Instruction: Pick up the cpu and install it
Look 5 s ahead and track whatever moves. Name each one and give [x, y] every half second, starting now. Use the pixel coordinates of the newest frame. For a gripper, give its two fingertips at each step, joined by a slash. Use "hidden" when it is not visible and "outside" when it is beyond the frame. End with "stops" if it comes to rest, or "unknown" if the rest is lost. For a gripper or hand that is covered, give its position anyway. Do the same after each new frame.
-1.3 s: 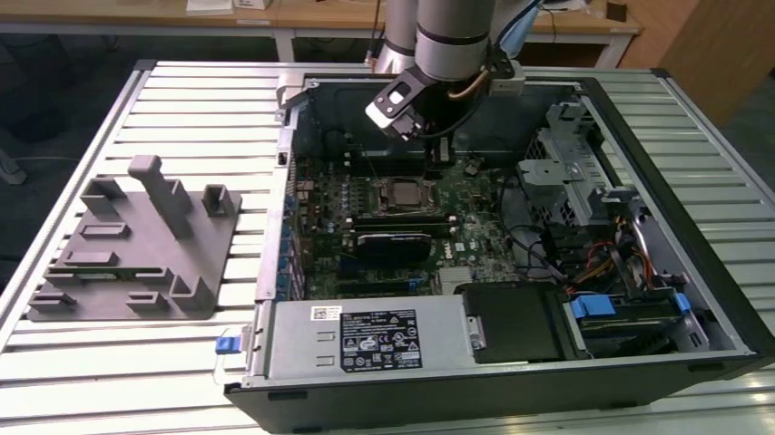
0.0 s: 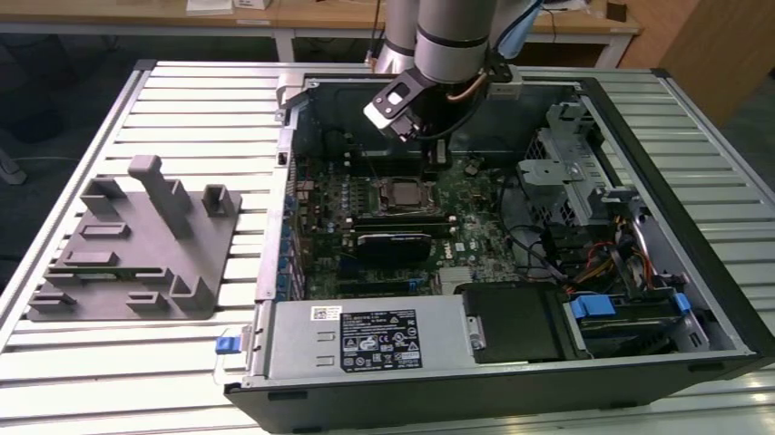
gripper: [427, 179]/[427, 179] [425, 181]/[425, 181] [423, 183]/[423, 183] [419, 184]/[419, 184] [415, 185]/[415, 185] stops

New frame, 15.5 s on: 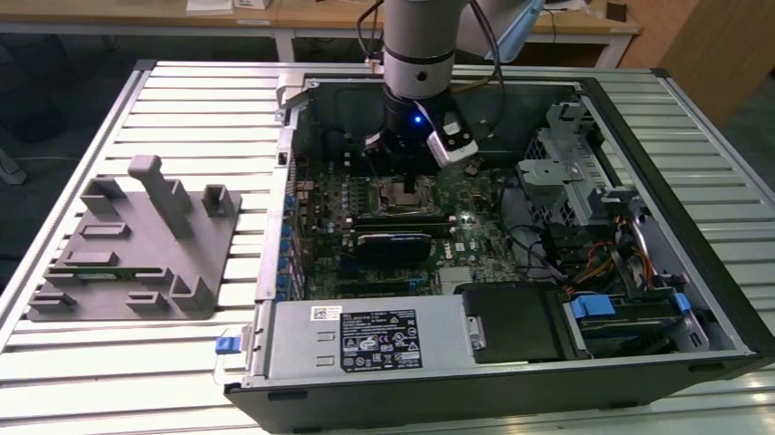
gripper: [408, 189]/[407, 189] [401, 189]/[401, 189] [399, 190]/[398, 190] [397, 192]/[397, 192] [394, 192]/[394, 192] [393, 193]/[393, 193] [393, 193]/[392, 193] [390, 194]/[390, 194] stops

